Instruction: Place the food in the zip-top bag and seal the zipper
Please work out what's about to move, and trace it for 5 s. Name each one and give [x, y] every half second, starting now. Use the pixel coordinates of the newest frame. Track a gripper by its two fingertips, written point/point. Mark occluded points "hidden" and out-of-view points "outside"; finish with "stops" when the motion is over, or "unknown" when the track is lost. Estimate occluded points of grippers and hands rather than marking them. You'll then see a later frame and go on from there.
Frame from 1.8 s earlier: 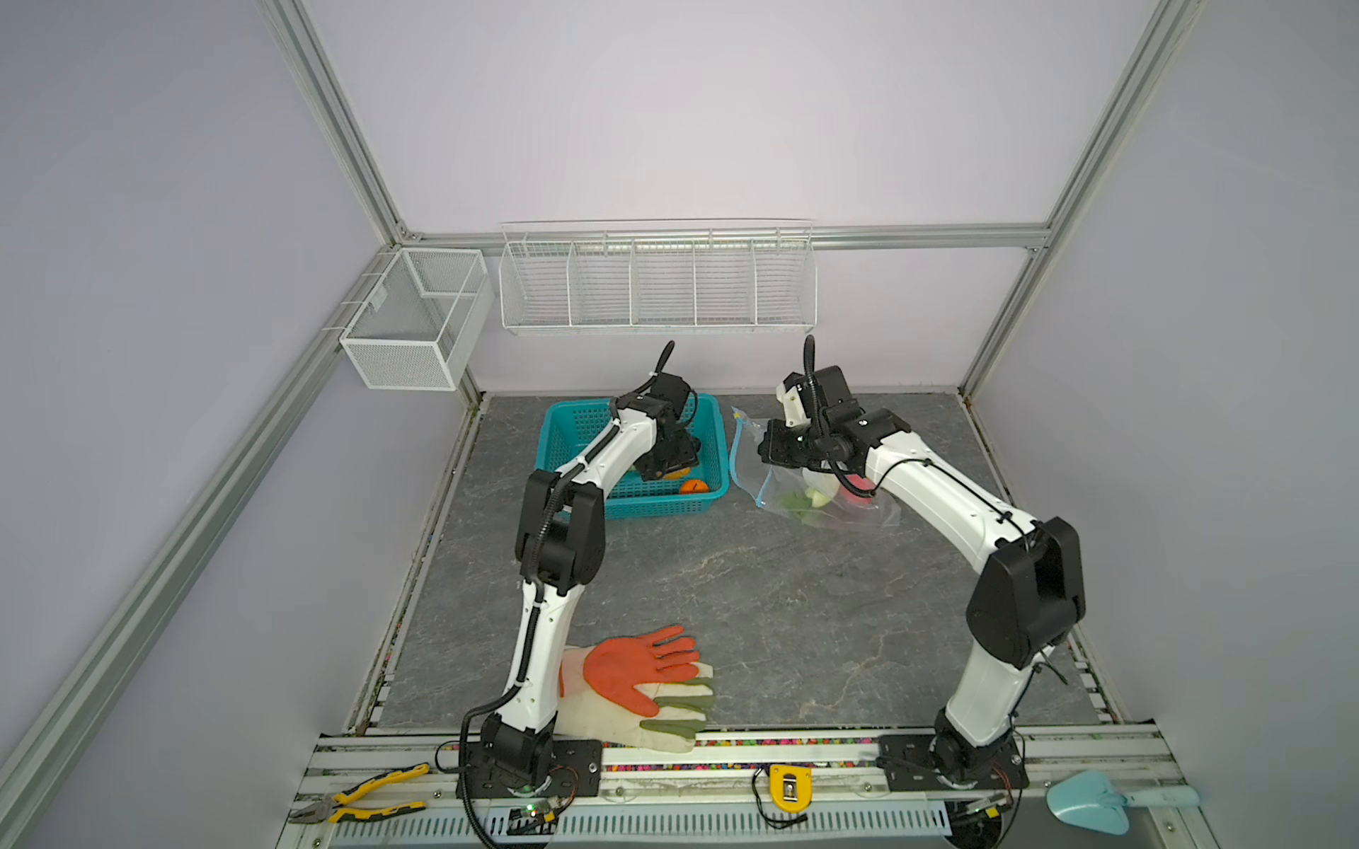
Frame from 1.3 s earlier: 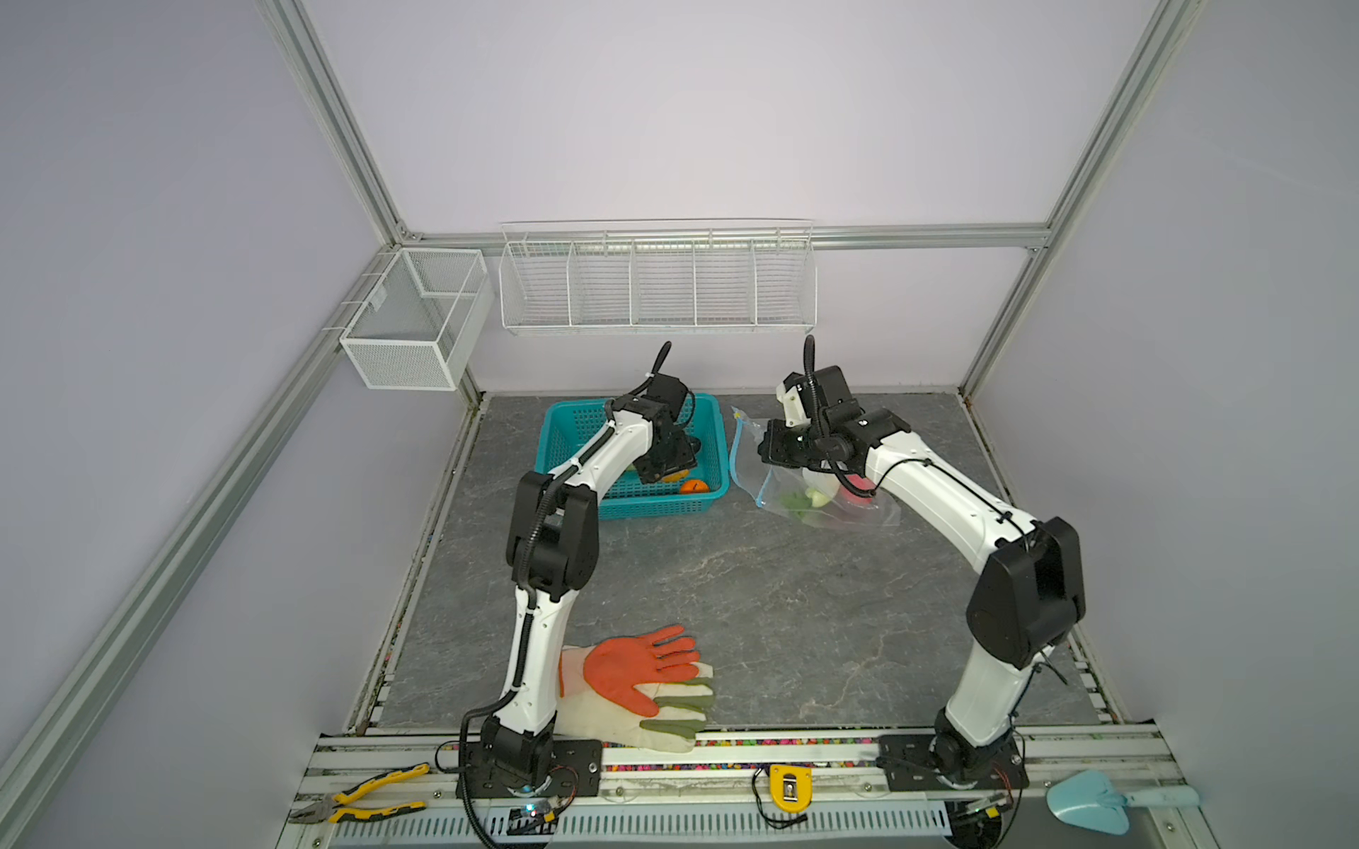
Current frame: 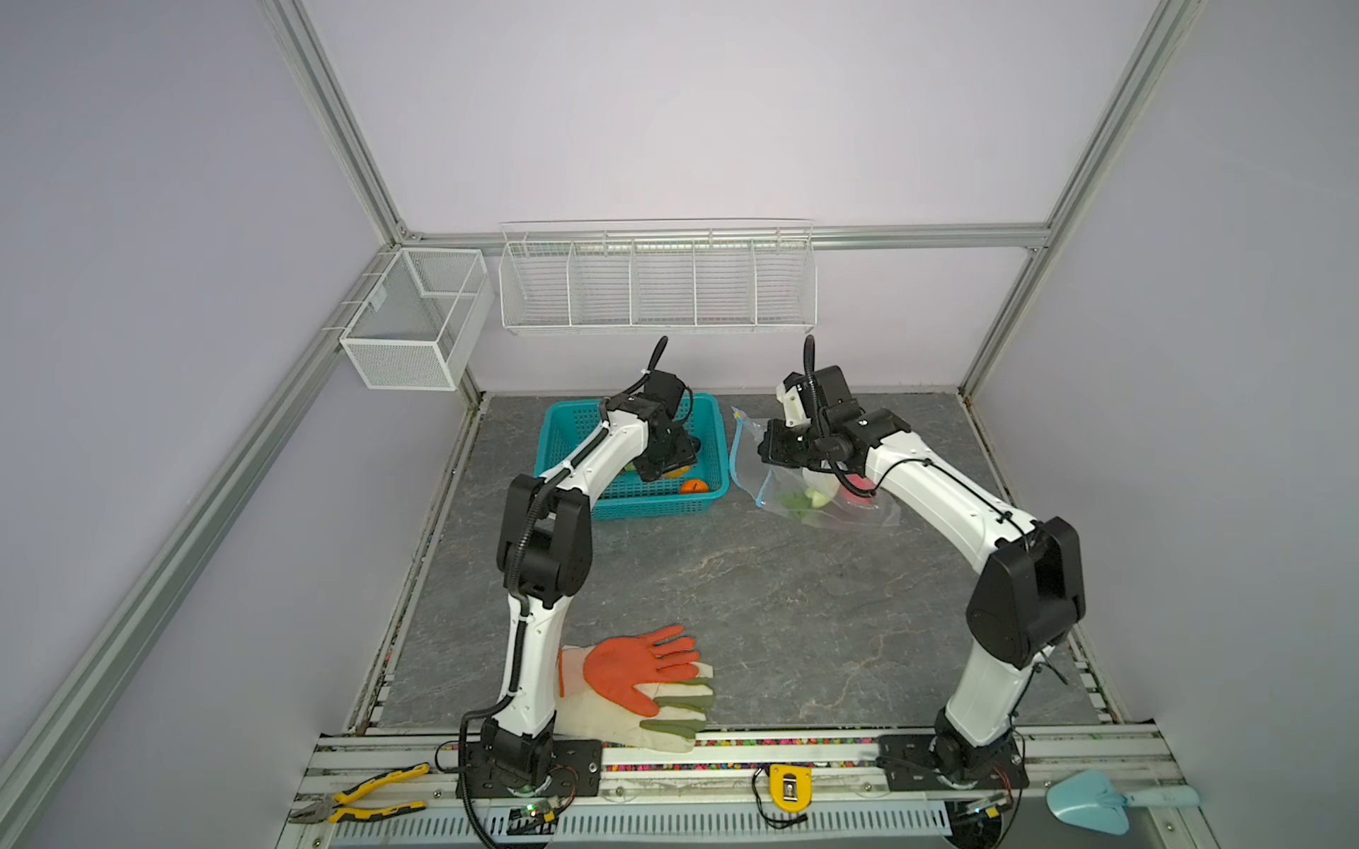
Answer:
yellow-brown potato: [675, 469] [675, 469] [690, 461] [716, 456] [725, 453] [735, 450] [736, 454] [737, 458] [737, 469] [760, 475] [788, 481]
left gripper: [684, 475]/[684, 458] [684, 475]/[684, 458] [696, 465]/[701, 448] [722, 463]/[728, 444] [731, 460]/[739, 439] [741, 456]/[750, 435] [742, 460]/[751, 440] [743, 465]/[754, 446] [743, 474]/[756, 455] stops

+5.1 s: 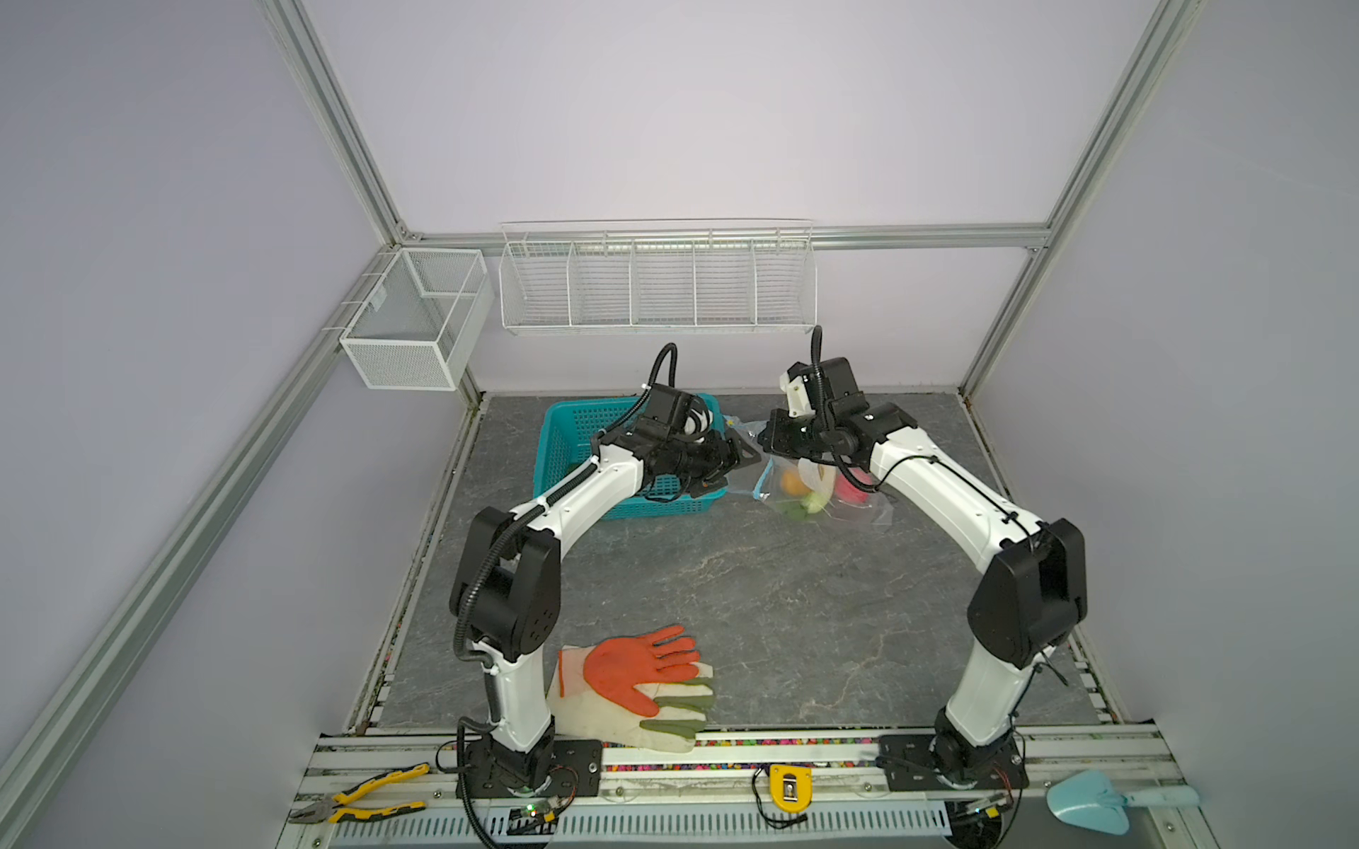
clear zip-top bag: [809, 469] [814, 467] [819, 465] [820, 465] [824, 461] [820, 449] [823, 448] [839, 446] [863, 453] [863, 469] [846, 474]
yellow-brown potato: [794, 482] [796, 472] [798, 463] [798, 461] [800, 451] [814, 430] [813, 439] [828, 443] [860, 446] [869, 456] hidden
white and green cabbage: [813, 490] [813, 487] [813, 485] [813, 484] [817, 480] [810, 468] [813, 473] [831, 477] [855, 483] [854, 496] [846, 500]
pink-red round fruit: [852, 486] [850, 486] [848, 486] [847, 486] [843, 486] [825, 492] [808, 498] [817, 498] [861, 498] [885, 502] [882, 500]
left gripper: [745, 478]/[760, 452] [748, 470]/[758, 452] [751, 462]/[756, 452] [752, 455]/[754, 448] [767, 438]/[770, 432] [796, 410]/[799, 403] [820, 392]/[822, 386] [840, 385]/[842, 379] [846, 413]/[848, 407] [825, 449]/[827, 442] [786, 456]/[788, 450]
right gripper: [762, 439]/[762, 433] [770, 433]/[770, 426] [778, 426]/[778, 419] [783, 426]/[783, 420] [797, 419]/[797, 412] [830, 406]/[830, 400] [858, 405]/[858, 399] [884, 405]/[884, 399] [890, 410]/[890, 403] [856, 423]/[856, 417] [816, 436]/[816, 430]

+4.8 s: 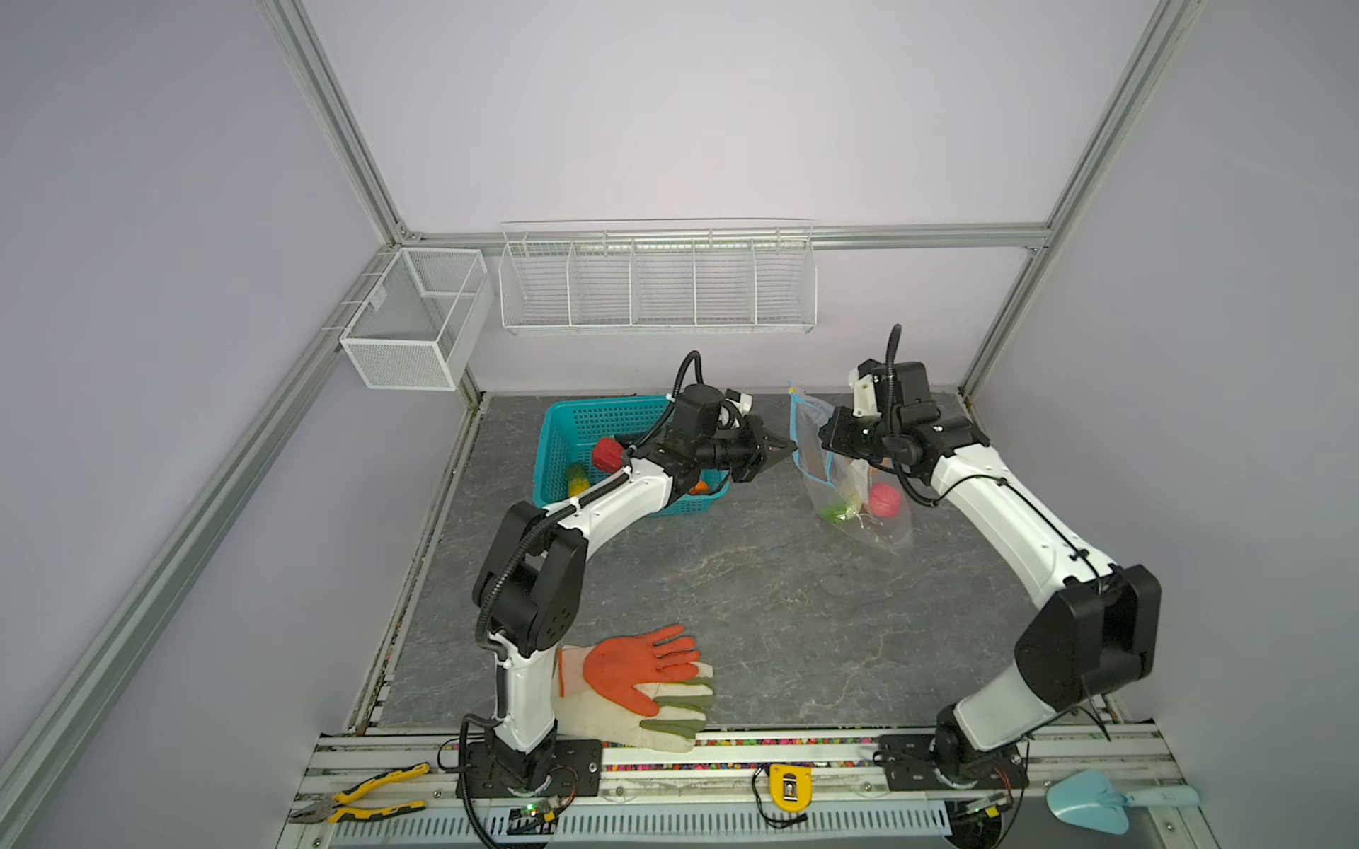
clear zip-top bag: [849, 473] [838, 475] [829, 476] [822, 478] stops
left gripper: [794, 450]/[796, 444] [771, 469]/[773, 463] [751, 480]/[753, 473] [735, 478]/[737, 472] [709, 460]/[711, 449] [675, 454]/[677, 440] [674, 460]/[679, 445] [679, 477]/[691, 464] [682, 492]/[701, 482] stops
right gripper: [822, 435]/[822, 429] [804, 439]/[804, 433] [790, 441]/[790, 435] [781, 442]/[781, 435] stops

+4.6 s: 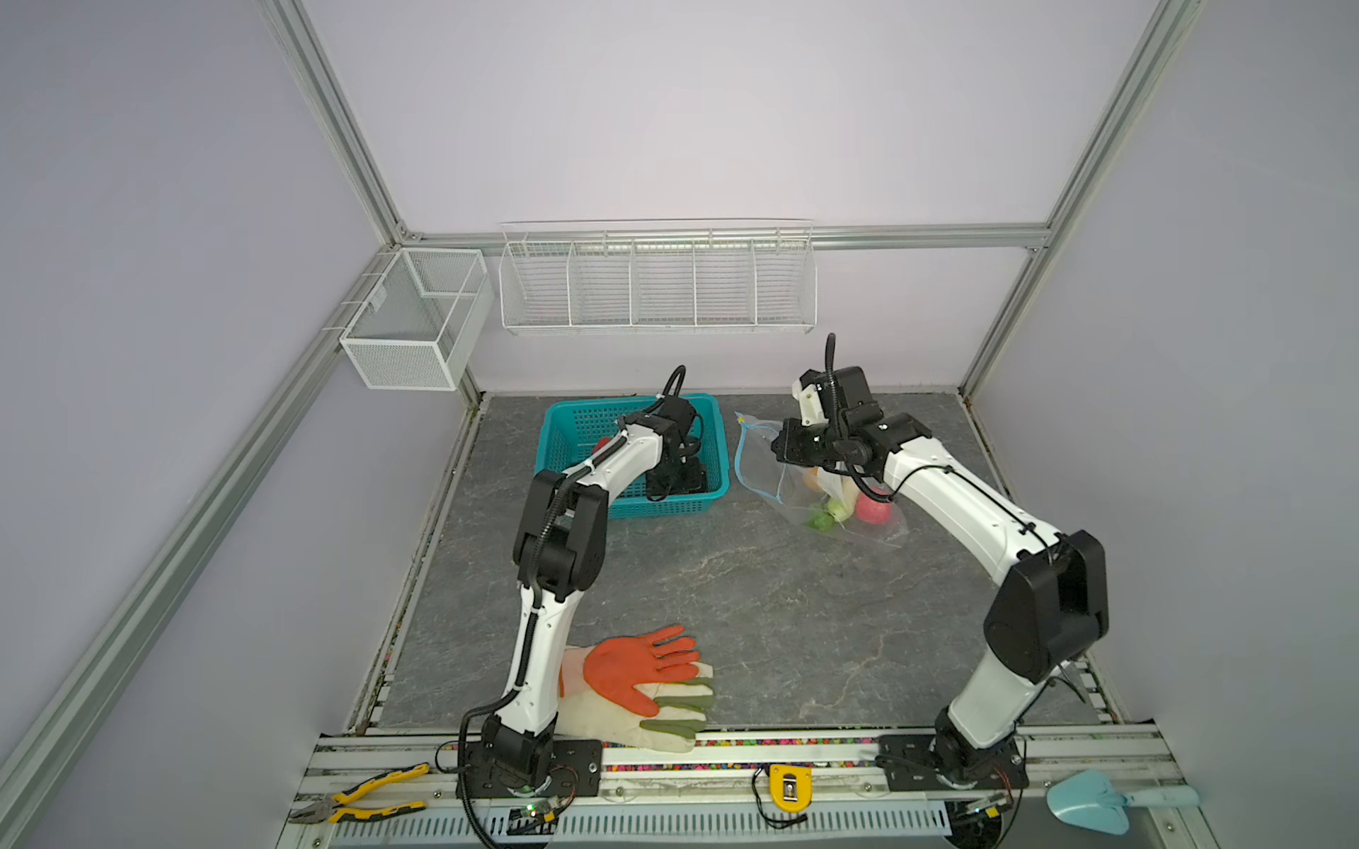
small orange fruit: hidden hidden hidden [675, 485] [694, 473] [724, 465] [736, 454] [749, 451] [756, 464] [757, 471] [761, 475]
left gripper: [684, 495]/[705, 486] [678, 495]/[698, 486] [673, 494]/[692, 485] [671, 489]/[690, 478] [692, 478]/[709, 463] [722, 470]/[738, 453] [735, 460]/[751, 443] [747, 456]/[764, 439] [754, 468]/[771, 452] stops

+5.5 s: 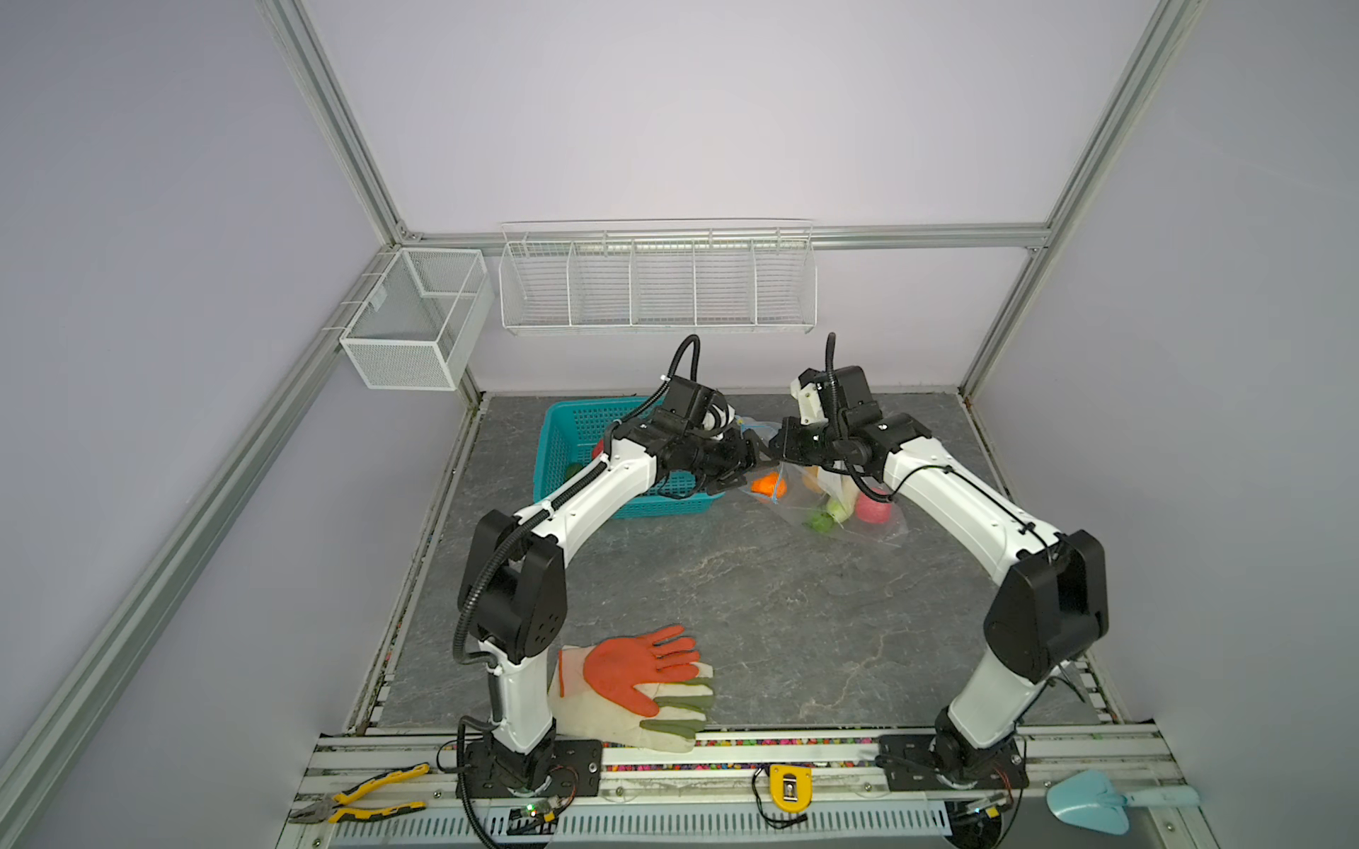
small orange fruit: [769, 484] [815, 499] stops
left gripper: [747, 482]/[771, 456] [746, 481]/[769, 458] [726, 474]/[745, 457] [644, 452]/[654, 436] [598, 469]/[615, 457] [572, 487]/[597, 479] stops

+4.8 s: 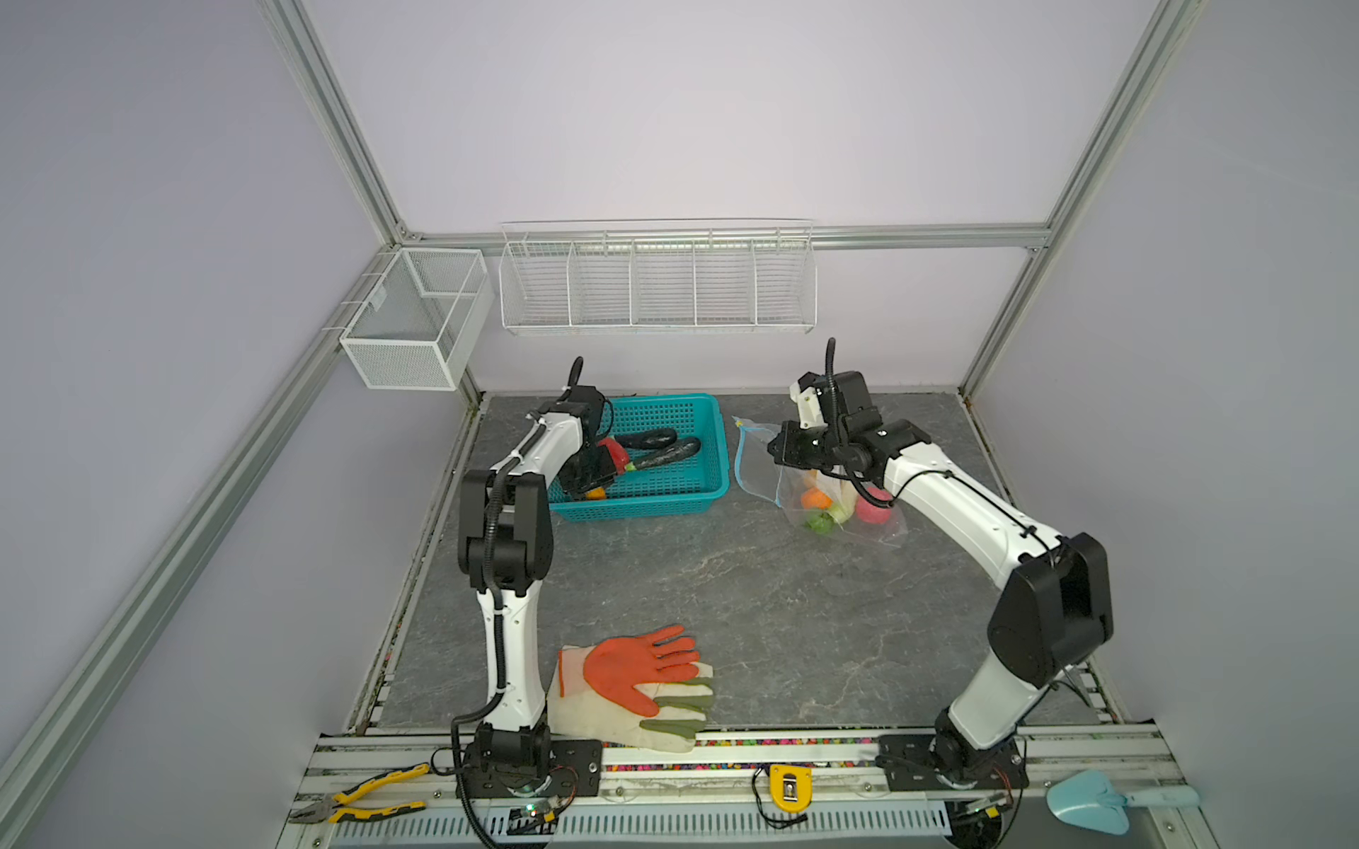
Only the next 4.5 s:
green and orange mango: [588, 486] [592, 484] [595, 484] [601, 486] [609, 482] [616, 482] [620, 478] [646, 461] [677, 446] [728, 439]
left gripper: [580, 492]/[605, 480] [584, 490]/[609, 478] [586, 490]/[612, 478] [592, 492]/[616, 478] [599, 488]/[622, 471] [605, 486]/[626, 471] [609, 482]/[631, 467] [635, 465]/[655, 449] [666, 451]/[685, 434] [718, 444]/[737, 427]

